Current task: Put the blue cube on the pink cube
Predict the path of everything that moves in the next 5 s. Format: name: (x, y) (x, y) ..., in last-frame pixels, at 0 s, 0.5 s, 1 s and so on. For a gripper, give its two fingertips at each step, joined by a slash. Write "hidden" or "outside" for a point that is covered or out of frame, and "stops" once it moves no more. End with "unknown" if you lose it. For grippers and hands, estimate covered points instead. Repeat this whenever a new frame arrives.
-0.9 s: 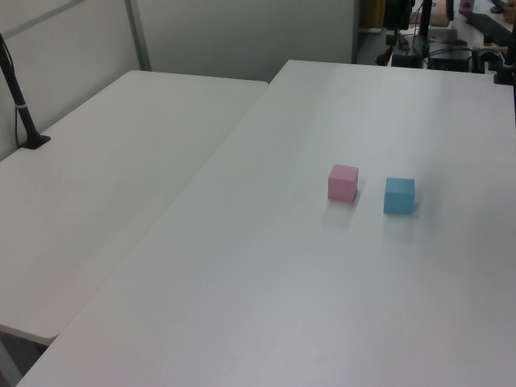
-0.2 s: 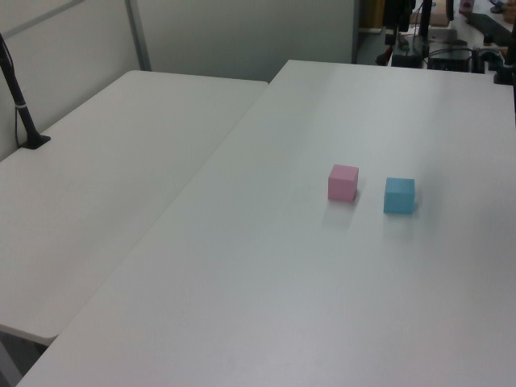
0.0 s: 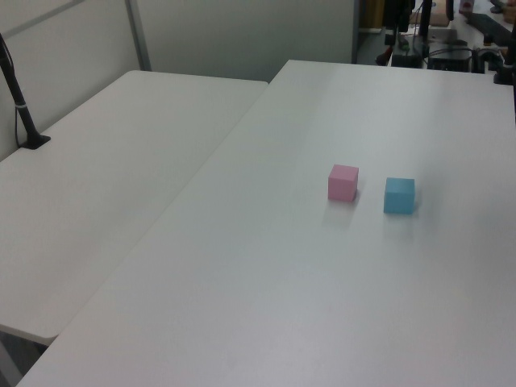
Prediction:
blue cube: (399, 196) (399, 196) (399, 196) (399, 196) (399, 196) (399, 196) (399, 197) (384, 171) (362, 141) (353, 157) (349, 162)
gripper: (403, 33)/(390, 45) (400, 41)/(389, 56) (407, 76)/(404, 93) (411, 118)/(412, 137) (400, 153)/(400, 174) (398, 174)/(398, 196) (398, 183)/(398, 203) (384, 164)/(382, 175) (363, 124)/(357, 134) (354, 149)/(348, 159) (350, 152)/(344, 162)

